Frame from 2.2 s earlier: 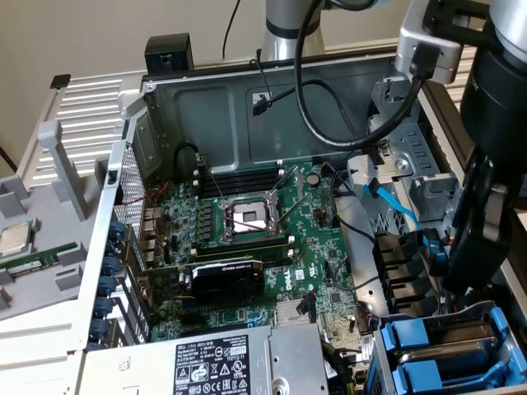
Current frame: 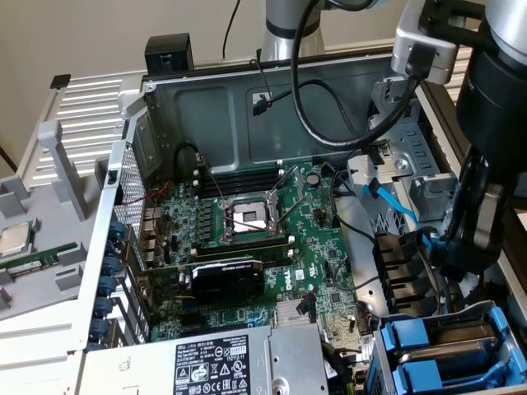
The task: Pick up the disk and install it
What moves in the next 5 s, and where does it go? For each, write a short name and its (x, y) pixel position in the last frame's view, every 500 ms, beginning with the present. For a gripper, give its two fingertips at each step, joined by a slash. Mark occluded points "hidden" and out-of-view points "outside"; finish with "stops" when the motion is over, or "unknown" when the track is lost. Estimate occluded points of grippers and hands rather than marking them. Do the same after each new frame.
black robot gripper: (452, 279)/(449, 272) (445, 274)/(443, 268) (441, 272)/(439, 267) (441, 273)/(439, 268) (441, 273)/(440, 267) (442, 271)/(441, 265) (444, 272)/(444, 267) (447, 275)/(447, 270) (453, 274)/(453, 269) stops

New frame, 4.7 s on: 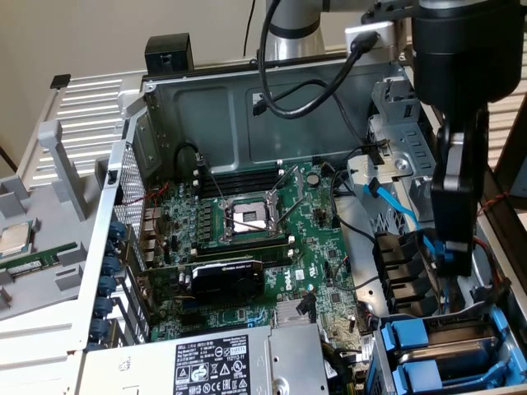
black robot gripper: (453, 276)/(454, 270) (448, 277)/(450, 271) (444, 278)/(446, 272) (440, 279)/(442, 273) (442, 280)/(445, 274) stops

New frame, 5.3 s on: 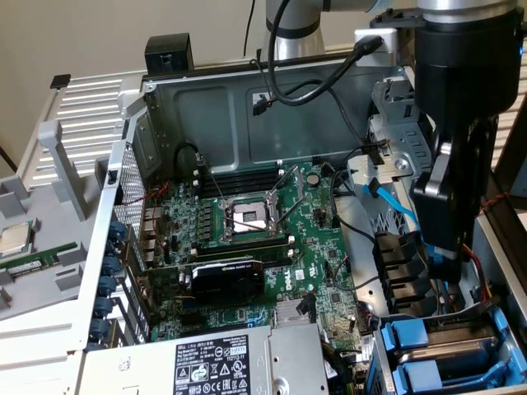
black robot gripper: (443, 281)/(445, 276) (443, 281)/(445, 275) (442, 281)/(445, 275) (442, 281)/(444, 275) (441, 281)/(444, 275) (441, 281)/(443, 276) (440, 280)/(443, 274) (440, 277)/(443, 271) (443, 271)/(445, 265) (446, 263)/(449, 258) (451, 246)/(454, 241)

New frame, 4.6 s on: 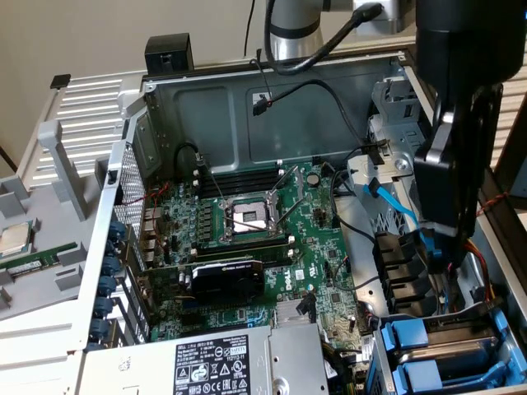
black robot gripper: (447, 260)/(450, 254) (452, 243)/(455, 238) (457, 225)/(460, 220) (462, 207)/(464, 202) (465, 206)/(467, 201) (469, 206)/(471, 201) (472, 209)/(474, 204) stops

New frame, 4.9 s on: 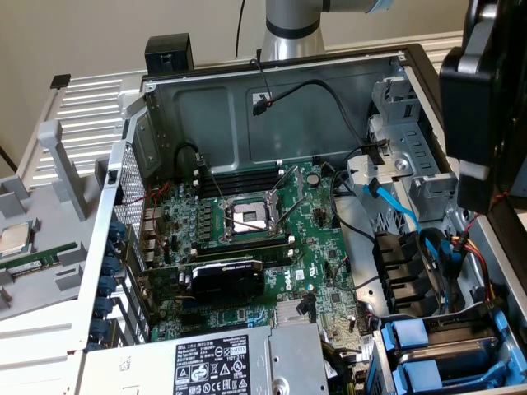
black robot gripper: (473, 211)/(475, 206) (472, 209)/(474, 204) (471, 207)/(474, 202) (474, 205)/(476, 200) (477, 203)/(477, 198) (478, 202)/(478, 197) (481, 214)/(480, 209) (489, 239)/(486, 233) (498, 264)/(494, 258) (504, 280)/(499, 273) (503, 280)/(497, 274)

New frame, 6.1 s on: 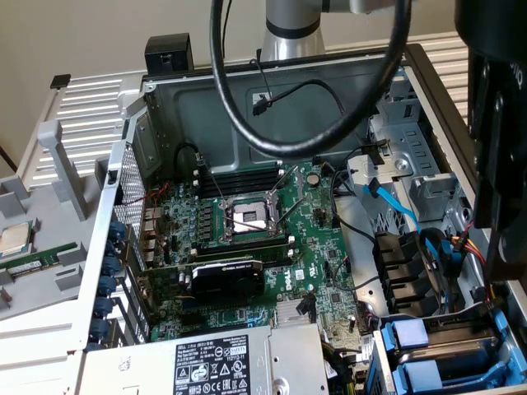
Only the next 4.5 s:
black robot gripper: (502, 281)/(495, 276) (515, 266)/(507, 262) (520, 259)/(513, 255) (515, 262)/(508, 258) (514, 269)/(508, 266) (510, 271)/(504, 268) (501, 265)/(494, 262) (492, 258)/(485, 256) (482, 252)/(476, 250) (477, 249)/(470, 246)

